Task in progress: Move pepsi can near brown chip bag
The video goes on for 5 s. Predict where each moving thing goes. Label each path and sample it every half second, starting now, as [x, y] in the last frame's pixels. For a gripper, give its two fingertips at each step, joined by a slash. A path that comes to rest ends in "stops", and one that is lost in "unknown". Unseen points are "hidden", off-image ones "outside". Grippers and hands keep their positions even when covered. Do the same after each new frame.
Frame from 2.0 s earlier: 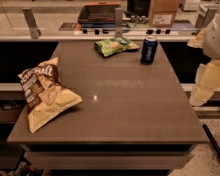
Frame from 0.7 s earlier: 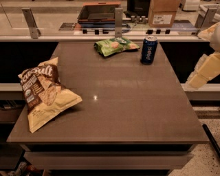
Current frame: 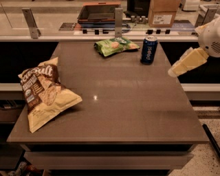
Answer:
robot gripper: [170, 73]/[196, 30] [165, 70]/[193, 31] [160, 67]/[190, 33] [155, 63]/[187, 33] [148, 57]/[181, 30] [146, 53]/[178, 28] [142, 54]/[173, 32] [140, 54]/[170, 34] [137, 52]/[166, 33] [135, 50]/[162, 31] [133, 50]/[160, 32]

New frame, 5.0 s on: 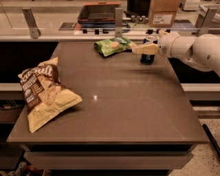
blue pepsi can: [149, 50] [148, 50] [146, 50] [145, 50] [144, 50] [143, 49] [143, 48] [138, 51] [131, 56] [124, 62] [117, 68]
robot gripper: [133, 50]/[160, 32] [134, 49]/[154, 35] [134, 48]/[148, 38] [135, 47]/[144, 40] [135, 47]/[143, 40] [133, 45]/[142, 37] [133, 45]/[141, 36] [128, 48]/[136, 38] [120, 53]/[130, 42] [113, 59]/[122, 47] [105, 65]/[115, 52]

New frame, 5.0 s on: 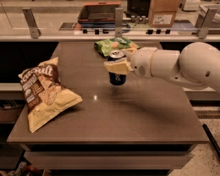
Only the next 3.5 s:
blue pepsi can: [117, 68] [112, 72] [108, 76] [105, 79] [104, 79] stops
robot gripper: [105, 65]/[115, 52] [100, 70]/[110, 57] [96, 75]/[106, 61] [93, 78]/[103, 64] [92, 78]/[102, 65] [92, 78]/[102, 64] [91, 77]/[101, 64] [89, 77]/[102, 63]

